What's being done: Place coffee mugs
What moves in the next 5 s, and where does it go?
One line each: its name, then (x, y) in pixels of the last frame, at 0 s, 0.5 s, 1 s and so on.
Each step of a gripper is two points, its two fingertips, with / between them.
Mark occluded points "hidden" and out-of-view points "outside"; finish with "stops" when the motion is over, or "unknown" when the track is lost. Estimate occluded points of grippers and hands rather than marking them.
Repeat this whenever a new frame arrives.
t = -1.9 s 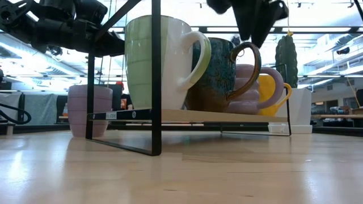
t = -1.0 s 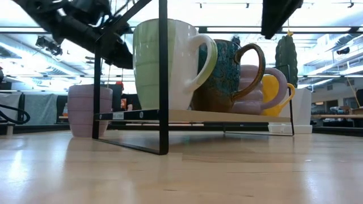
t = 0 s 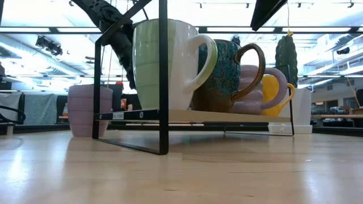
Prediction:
mauve ribbed mug: (90, 111) (90, 111) (90, 111) (90, 111) (90, 111) (90, 111) (90, 111) (90, 111) (87, 109) (113, 66) (128, 63)
robot's left gripper: (155, 101)/(156, 98) (157, 101)/(158, 99) (145, 92)/(145, 90) (113, 80)/(112, 77) (74, 83)/(67, 81) (71, 79)/(58, 79) (77, 77)/(63, 77) (76, 90)/(63, 92) (67, 100)/(66, 100) (95, 57)/(94, 56) (107, 53)/(106, 53)
robot's right gripper: (256, 26)/(257, 29) (255, 25)/(257, 28) (254, 25)/(256, 28) (256, 35)/(256, 37) (251, 36)/(251, 36) (244, 37)/(245, 38) (244, 36)/(245, 38) (242, 35)/(243, 37) (242, 35)/(243, 37) (245, 30)/(245, 34) (245, 23)/(246, 28)

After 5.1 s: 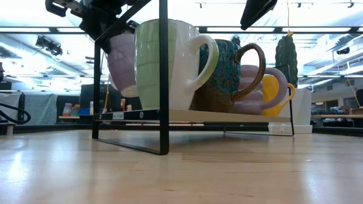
mauve ribbed mug: (130, 65) (137, 69) (137, 71) (137, 74) (134, 75) (131, 76) (128, 75) stops
robot's left gripper: (110, 53)/(109, 53) (115, 55)/(114, 55) (115, 58)/(113, 58) (116, 59)/(113, 58) (115, 58)/(112, 57) (121, 60)/(109, 57) (127, 37)/(115, 32) (130, 35)/(120, 30) (128, 27)/(124, 24) (126, 23)/(124, 20) (122, 23)/(120, 20)
robot's right gripper: (245, 23)/(245, 28) (244, 22)/(245, 27) (243, 21)/(243, 26) (243, 21)/(243, 26) (243, 21)/(243, 26) (243, 21)/(243, 26) (241, 21)/(242, 26) (241, 14)/(242, 21) (253, 14)/(253, 21) (273, 6)/(271, 10) (282, 11)/(281, 11)

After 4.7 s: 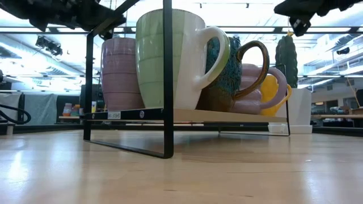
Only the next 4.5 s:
robot's left gripper: (125, 21)/(123, 18) (116, 24)/(114, 21) (92, 21)/(92, 21) stops
robot's right gripper: (277, 6)/(277, 7) (286, 19)/(286, 19) (286, 29)/(286, 29) stops

